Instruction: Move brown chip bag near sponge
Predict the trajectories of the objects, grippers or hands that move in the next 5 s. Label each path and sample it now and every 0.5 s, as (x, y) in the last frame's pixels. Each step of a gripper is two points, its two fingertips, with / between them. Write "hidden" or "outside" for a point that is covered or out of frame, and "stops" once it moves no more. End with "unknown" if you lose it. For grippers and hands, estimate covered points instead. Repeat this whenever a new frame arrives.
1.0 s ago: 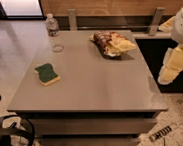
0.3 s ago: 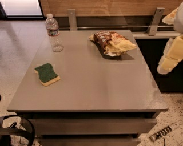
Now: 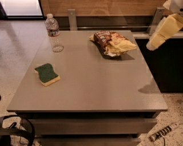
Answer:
robot gripper with yellow fingers: (150, 47)/(164, 5) (131, 23)/(147, 0) (115, 20)/(133, 1) (103, 21)/(122, 3) (102, 23)/(121, 4) (100, 26)/(119, 8) (99, 35)/(115, 17) (97, 45)/(112, 26) (95, 53)/(109, 33) (98, 54)/(109, 38) (102, 52)/(109, 42)

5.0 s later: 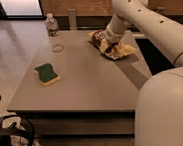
brown chip bag: (112, 45) (112, 44) (112, 44) (112, 44) (113, 43) (117, 36) (121, 30) (110, 34) (95, 42) (88, 46) (85, 48)
robot gripper with yellow fingers: (102, 52)/(109, 42) (103, 51)/(108, 43) (104, 51)/(108, 44) (105, 50)/(109, 43) (108, 48)/(112, 41) (115, 41)/(119, 33) (121, 35)/(124, 28) (113, 42)/(117, 34) (102, 52)/(106, 43) (97, 57)/(100, 48) (94, 58)/(98, 49)

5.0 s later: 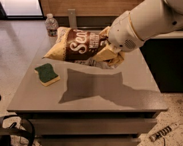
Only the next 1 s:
brown chip bag: (85, 48) (86, 61) (93, 91)
robot gripper with yellow fingers: (94, 58)/(98, 49) (94, 65)/(97, 40) (96, 74)/(98, 27)

